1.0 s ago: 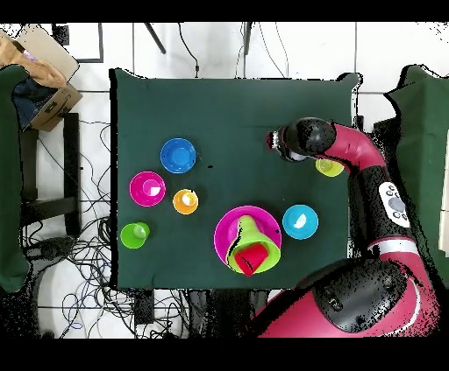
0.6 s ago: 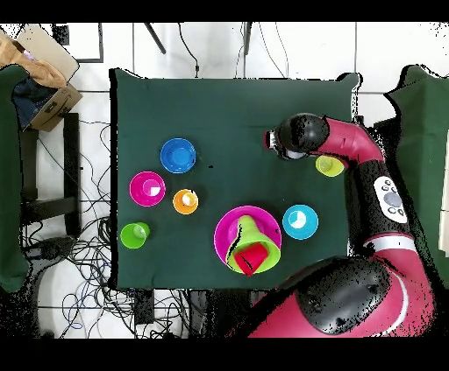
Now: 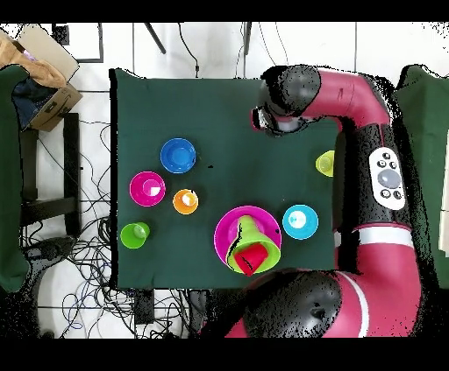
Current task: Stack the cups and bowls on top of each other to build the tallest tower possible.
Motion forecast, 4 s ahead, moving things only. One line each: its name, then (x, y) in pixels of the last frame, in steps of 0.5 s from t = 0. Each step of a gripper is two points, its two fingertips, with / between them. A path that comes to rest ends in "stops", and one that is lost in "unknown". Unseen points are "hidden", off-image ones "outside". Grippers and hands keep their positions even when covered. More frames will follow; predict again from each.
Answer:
robot gripper: (269, 130)/(284, 131) (268, 121)/(285, 122) (259, 123)/(276, 124) (256, 130)/(274, 130) (262, 135)/(281, 135) (274, 132)/(294, 132) (274, 117)/(294, 117) (264, 106)/(285, 106) (248, 100)/(269, 100)

